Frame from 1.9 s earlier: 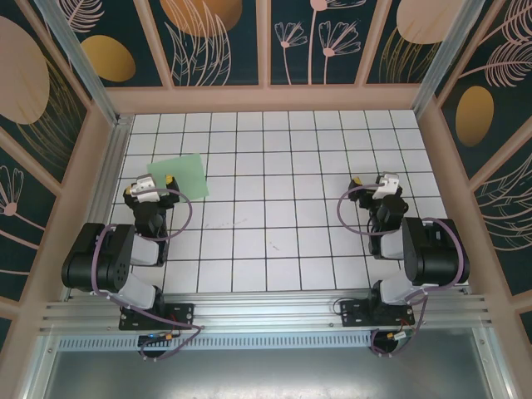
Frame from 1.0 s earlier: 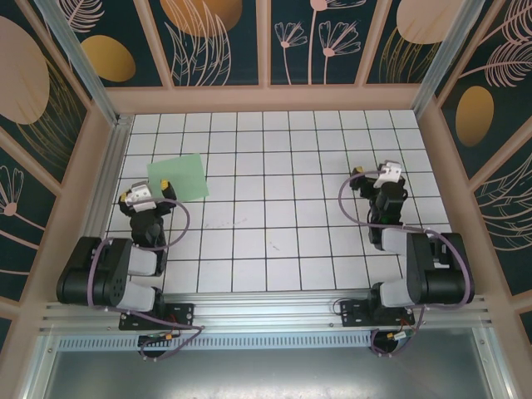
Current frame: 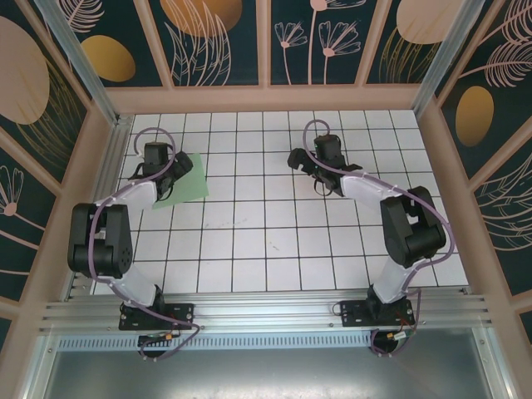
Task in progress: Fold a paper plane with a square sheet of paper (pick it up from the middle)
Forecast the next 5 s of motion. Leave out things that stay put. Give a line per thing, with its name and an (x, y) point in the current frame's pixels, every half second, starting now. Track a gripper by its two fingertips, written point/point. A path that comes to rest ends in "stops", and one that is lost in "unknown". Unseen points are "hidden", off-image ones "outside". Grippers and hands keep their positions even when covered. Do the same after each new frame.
green square paper sheet: (178, 180) (180, 180) (221, 189) (261, 209) (261, 209) (271, 204) (281, 200) (285, 199) (285, 197) (281, 200) (271, 190)
robot's left gripper: (162, 176)/(183, 161) (172, 186)/(192, 172) (217, 195)/(238, 185) (252, 208)/(273, 196) (208, 203)/(228, 186) (208, 203)/(229, 188) (217, 202)/(235, 190) (221, 207)/(239, 196) (221, 207)/(239, 195) (225, 205)/(242, 193) (232, 202)/(247, 189)
robot's right gripper: (295, 158)/(318, 167) (288, 158)/(311, 168) (301, 155)/(325, 167) (306, 171)/(328, 181) (264, 225)/(276, 227) (282, 227)/(299, 228) (280, 192)/(307, 199) (280, 187)/(306, 195) (282, 189)/(303, 193) (284, 191)/(293, 193) (276, 176)/(280, 178)

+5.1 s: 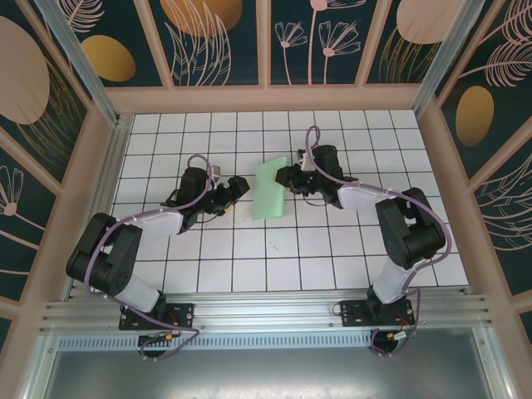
green square paper sheet: (269, 188) (265, 183) (270, 190) (274, 197) (278, 198) (287, 203) (291, 205) stops
robot's left gripper: (236, 201)/(249, 187) (249, 183)/(254, 176) (251, 179)/(251, 179) (258, 190)/(259, 190) (264, 189)/(264, 189) (277, 191)/(277, 191) (285, 195)/(286, 195) (285, 198)/(285, 198) (275, 201)/(282, 196) (261, 194)/(270, 187) (260, 197)/(269, 190)
robot's right gripper: (274, 178)/(277, 180) (270, 171)/(271, 174) (270, 173)/(272, 178) (275, 189)/(282, 196) (285, 192)/(296, 203) (292, 192)/(305, 201) (297, 198)/(309, 204) (296, 204)/(306, 207) (296, 208)/(306, 210) stops

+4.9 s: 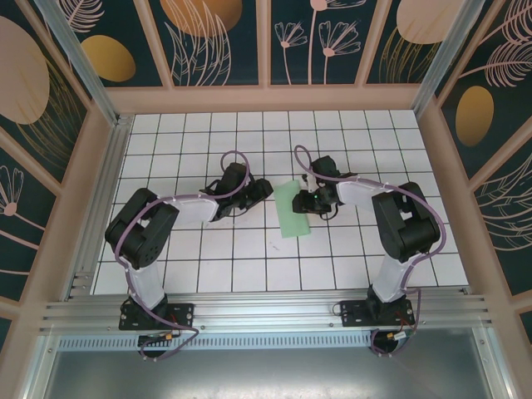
robot's left gripper: (260, 196)/(270, 189) (251, 193)/(260, 186) (250, 193)/(259, 185) (265, 193)/(272, 188) (281, 200)/(285, 198) (280, 201)/(282, 200) stops
robot's right gripper: (296, 210)/(306, 210) (295, 211)/(306, 210) (295, 211)/(306, 210) (295, 211)/(306, 210) (295, 211)/(306, 210) (295, 211)/(306, 210) (294, 193)/(303, 194) (292, 206)/(295, 206) (297, 209)/(300, 210) (298, 218)/(300, 219) (299, 228)/(301, 229)

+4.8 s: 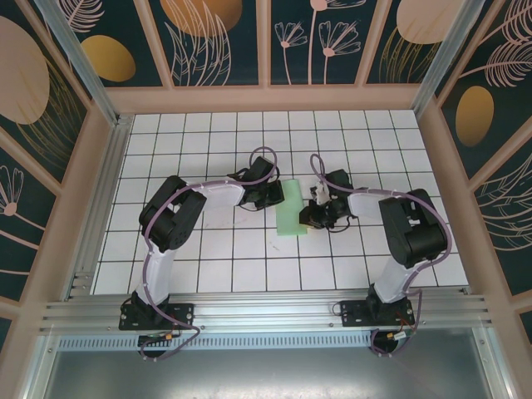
robot's right gripper: (299, 222)/(301, 223) (299, 229)/(301, 230) (294, 191)/(295, 192) (297, 192)/(299, 193) (295, 185)/(297, 186) (295, 180)/(297, 181) (301, 178)/(303, 180) (295, 199)/(297, 200) (301, 211)/(303, 212) (298, 219)/(300, 220) (301, 225)/(302, 226)

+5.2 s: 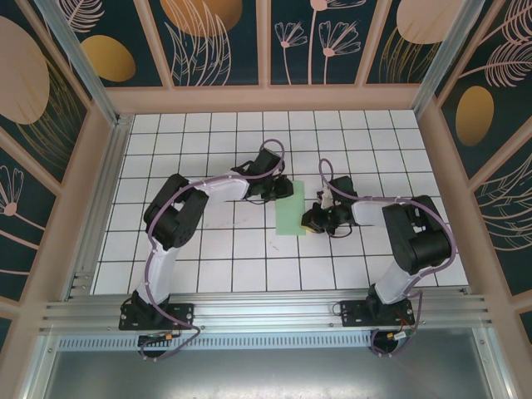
green square paper sheet: (290, 208) (290, 207) (291, 207) (291, 207) (292, 206) (291, 206) (291, 206) (284, 207) (271, 208) (258, 210) (258, 210)
robot's left gripper: (287, 193)/(291, 192) (302, 192)/(305, 191) (302, 191)/(303, 191) (302, 190)/(303, 190) (302, 189)/(303, 189) (300, 188)/(303, 188) (254, 170)/(269, 165) (226, 206)/(246, 197) (219, 206)/(240, 196) (221, 212)/(239, 201) (235, 218)/(246, 208)
robot's right gripper: (301, 225)/(302, 226) (301, 225)/(302, 226) (301, 226)/(302, 227) (306, 230)/(308, 231) (303, 217)/(304, 218) (312, 217)/(317, 220) (304, 197)/(322, 203) (285, 198)/(303, 201) (261, 206)/(277, 208) (262, 199)/(272, 202) (264, 193)/(270, 195)

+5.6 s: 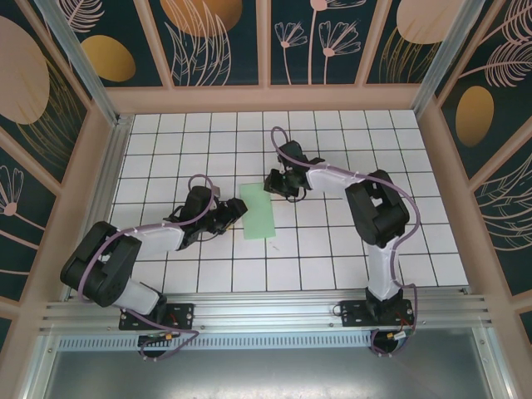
robot's left gripper: (235, 219)/(246, 209) (235, 220)/(246, 209) (243, 227)/(253, 217) (248, 226)/(253, 221) (242, 229)/(242, 228) (237, 227)/(238, 227) (241, 223)/(246, 220) (248, 216)/(255, 211) (251, 216)/(258, 211) (251, 219)/(252, 218) (250, 219)/(252, 218)
robot's right gripper: (267, 189)/(274, 191) (262, 195)/(268, 197) (266, 195)/(271, 197) (266, 195)/(270, 197) (267, 192)/(274, 195) (255, 206)/(261, 207) (257, 211)/(261, 212) (257, 210)/(261, 212) (257, 210)/(261, 211) (259, 209)/(262, 210) (261, 206)/(267, 209)

